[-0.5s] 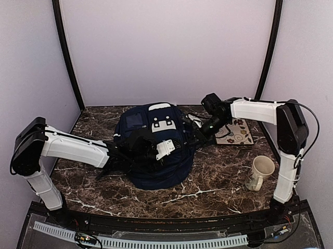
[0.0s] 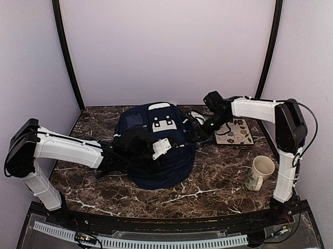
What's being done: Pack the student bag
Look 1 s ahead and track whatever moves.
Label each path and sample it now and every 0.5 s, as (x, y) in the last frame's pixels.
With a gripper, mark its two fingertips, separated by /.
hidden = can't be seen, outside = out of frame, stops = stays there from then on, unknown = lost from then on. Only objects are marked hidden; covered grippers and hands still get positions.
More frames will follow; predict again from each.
robot's left gripper: (163, 150)/(167, 158) (141, 116)/(153, 132) (102, 97)/(124, 106)
robot's right gripper: (191, 141)/(192, 139) (212, 108)/(218, 104) (232, 87)/(250, 84)

